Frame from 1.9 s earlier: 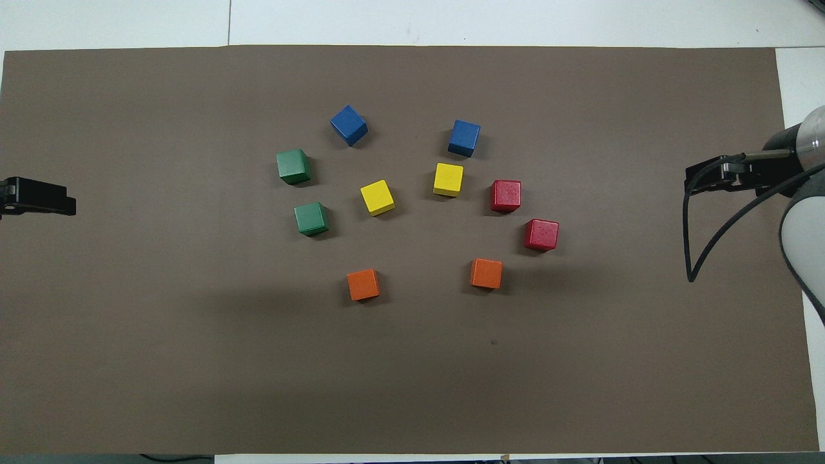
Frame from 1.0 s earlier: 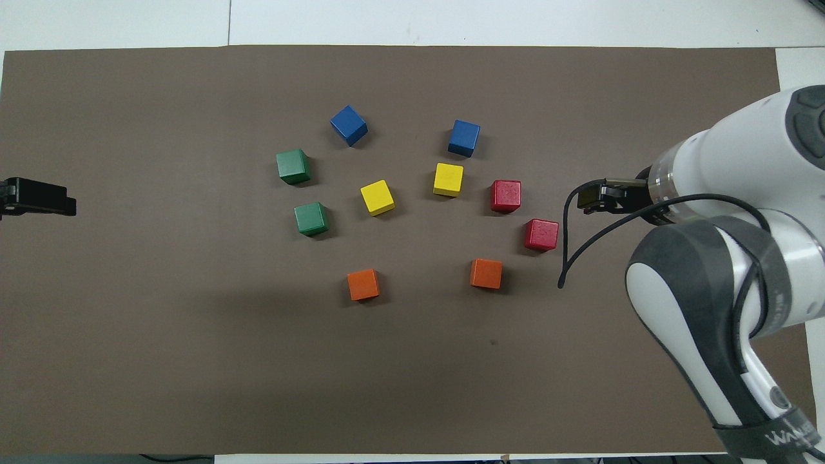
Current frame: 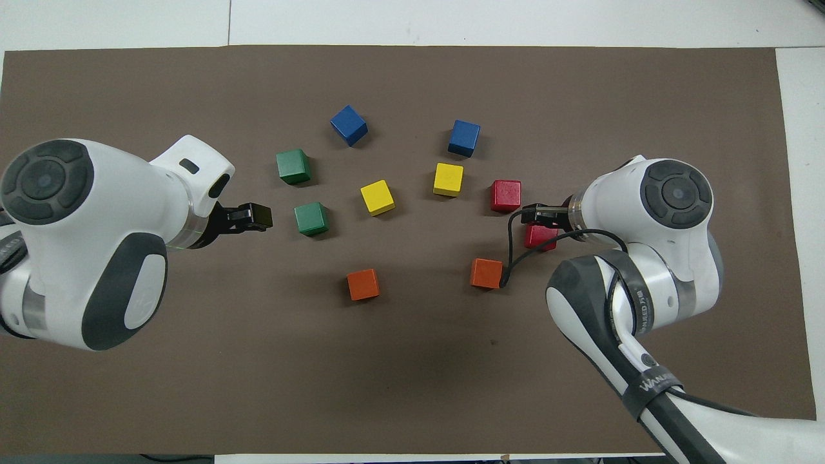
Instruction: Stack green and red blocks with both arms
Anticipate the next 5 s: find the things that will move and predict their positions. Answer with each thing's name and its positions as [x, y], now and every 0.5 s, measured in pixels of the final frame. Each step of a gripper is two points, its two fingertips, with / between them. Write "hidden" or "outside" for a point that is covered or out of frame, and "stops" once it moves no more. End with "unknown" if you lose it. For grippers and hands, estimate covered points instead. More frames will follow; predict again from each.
green block: [311, 219] [311, 219] [311, 219] [311, 219] [311, 219] [311, 219] hidden [104, 214] [111, 215] stops
red block: [541, 235] [541, 235] [541, 235] [545, 233] [614, 207] [647, 210] [648, 215] [649, 215] hidden hidden [650, 215]
robot's left gripper: [259, 222]/[203, 231] [294, 212]/[246, 227] [323, 204]/[279, 221] [333, 205]/[290, 220] [334, 215]/[292, 228] [331, 218]/[307, 225] [273, 199]/[247, 206] [118, 214]/[90, 217] [129, 220]/[103, 222] [131, 220]/[101, 219] [119, 197]/[71, 197]
robot's right gripper: [583, 225]/[534, 219] [576, 227]/[529, 223] [571, 232]/[526, 229] [560, 232]/[531, 230] [630, 198]/[603, 202] [660, 202]/[634, 206] [661, 210]/[636, 214] [670, 203]/[626, 210] [616, 170]/[565, 174] [559, 183]/[511, 179] [537, 189]/[492, 182]

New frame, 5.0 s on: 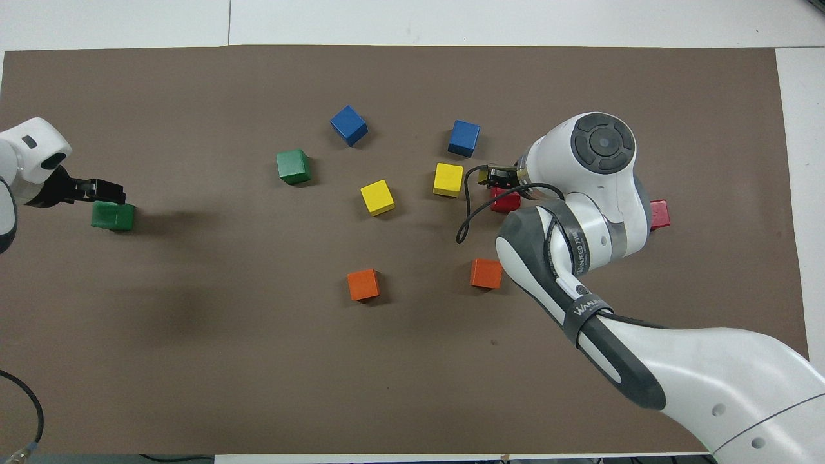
green block: [293, 166] [293, 166] [293, 166] [293, 166] [293, 166] [265, 155] [132, 168] [94, 193] [90, 203] stops
red block: [505, 196] [505, 196] [507, 196] [542, 193] [622, 193] [663, 201] [669, 210] stops
robot's left gripper: [118, 199]/[70, 198] [208, 150]/[160, 160] [297, 137]/[253, 149] [308, 145]/[266, 156] [311, 158]/[280, 166] [286, 146]/[260, 153] [136, 154]/[107, 157] [110, 189]/[82, 188] [104, 199]/[77, 197] stops
robot's right gripper: [537, 189]/[492, 182] [533, 192]/[489, 185] [519, 199]/[492, 195] [550, 194]/[523, 194] [657, 194]/[627, 199] [689, 203]/[661, 208] [684, 211]/[657, 216] [679, 218]/[651, 223] [678, 215]/[651, 219] [678, 215]/[651, 219] [692, 209]/[644, 217]

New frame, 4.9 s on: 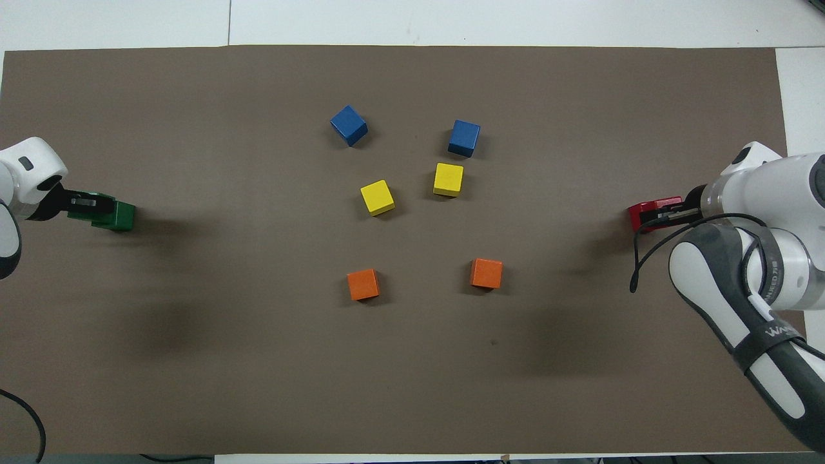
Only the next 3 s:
robot's left gripper: [107, 204]/[80, 201] [112, 207]/[69, 203] [92, 192]/[42, 186] [49, 174]/outside [48, 196]/outside [86, 199]/[20, 205] [79, 210]/[11, 216]
robot's right gripper: [692, 210]/[644, 218] [692, 191]/[640, 199] [733, 205]/[669, 215] [763, 204]/[692, 212] stops

